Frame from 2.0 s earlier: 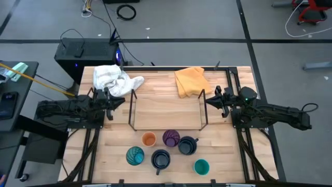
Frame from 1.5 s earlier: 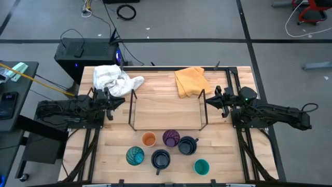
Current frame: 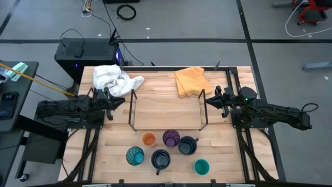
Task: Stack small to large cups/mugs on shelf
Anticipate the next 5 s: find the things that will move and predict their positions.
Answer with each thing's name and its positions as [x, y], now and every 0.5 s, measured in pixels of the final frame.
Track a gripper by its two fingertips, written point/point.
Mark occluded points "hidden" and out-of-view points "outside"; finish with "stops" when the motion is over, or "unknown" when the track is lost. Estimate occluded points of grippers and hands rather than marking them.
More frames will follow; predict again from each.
robot's left gripper: [125, 99]/[125, 100] [125, 98]/[125, 100] [125, 98]/[125, 100] [125, 98]/[125, 100] [125, 99]/[125, 100] [125, 99]/[125, 100] [125, 99]/[125, 100] [123, 96]/[123, 97] [108, 86]/[108, 88] [113, 83]/[113, 85] [123, 92]/[123, 94]
robot's right gripper: [205, 100]/[205, 100] [205, 100]/[205, 100] [205, 100]/[205, 100] [204, 101]/[204, 100] [204, 99]/[204, 99] [212, 86]/[211, 85] [206, 71]/[206, 70] [205, 68]/[205, 67] [201, 77]/[200, 76] [177, 117]/[176, 116] [168, 124]/[168, 123]

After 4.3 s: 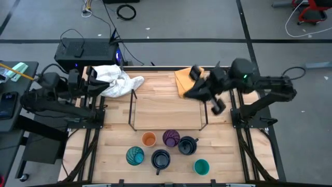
robot's left gripper: [111, 83]/[111, 85] [120, 89]/[119, 91] [124, 93]/[124, 94] stops
robot's right gripper: [184, 97]/[183, 96] [172, 130]/[171, 129] [164, 121]/[164, 121] [165, 123]/[165, 121] [164, 126]/[163, 119] [170, 138]/[169, 132] [182, 145]/[181, 140] [186, 145]/[186, 139] [186, 139]/[186, 134] [190, 139]/[191, 132] [187, 142]/[188, 135]

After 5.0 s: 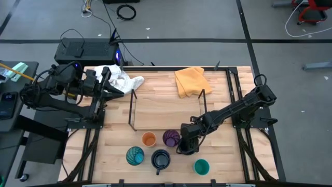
small dark blue mug: [188, 145] [188, 146] [188, 146] [188, 146] [188, 145] [189, 138] [184, 127] [171, 112] [157, 97] [153, 93] [154, 89]
robot's right gripper: [187, 142]/[188, 135] [188, 141]/[189, 135] [186, 140]/[187, 136] [186, 138]/[186, 138] [187, 137]/[188, 137] [189, 130]/[189, 130] [187, 118]/[187, 118] [175, 93]/[175, 93] [162, 89]/[162, 89] [153, 87]/[153, 86] [160, 77]/[160, 76]

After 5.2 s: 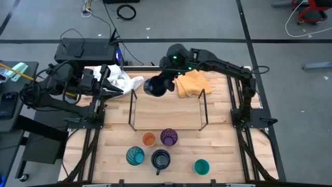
small dark blue mug: [155, 87] [158, 93] [154, 98] [151, 100] [151, 99] [150, 101] [150, 104] [149, 105] [148, 106] stops
robot's right gripper: [158, 79]/[158, 78] [158, 88]/[159, 87] [155, 93]/[155, 92] [151, 94]/[151, 94] [151, 94]/[151, 94] [152, 94]/[152, 94] [150, 96]/[151, 95] [149, 98]/[149, 97] [149, 100]/[150, 97] [148, 99]/[149, 96] [149, 89]/[150, 87]

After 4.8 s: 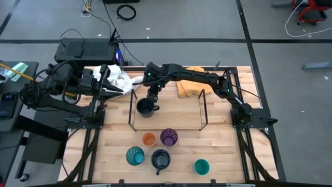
robot's right gripper: [147, 96]/[148, 93] [154, 77]/[155, 74] [177, 68]/[179, 64] [202, 75]/[204, 72] [204, 85]/[205, 83] [205, 89]/[205, 87] [204, 98]/[204, 96] [208, 107]/[207, 105] [205, 126]/[204, 124] [207, 132]/[206, 130] [207, 130]/[206, 128]

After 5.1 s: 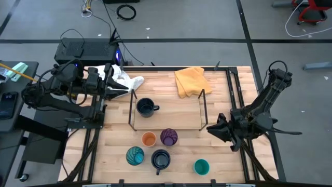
small teal cup: [201, 167] [201, 167] [201, 167] [201, 167] [201, 167] [201, 167] [202, 167] [202, 167] [199, 163] [193, 154] [189, 149]
robot's right gripper: [207, 131]/[206, 128] [207, 131]/[206, 129] [198, 147]/[197, 143] [206, 165]/[206, 162] [205, 168]/[205, 160] [203, 163]/[205, 156] [201, 163]/[203, 156] [199, 163]/[200, 156] [199, 159]/[199, 159] [198, 150]/[198, 150] [196, 130]/[196, 130]

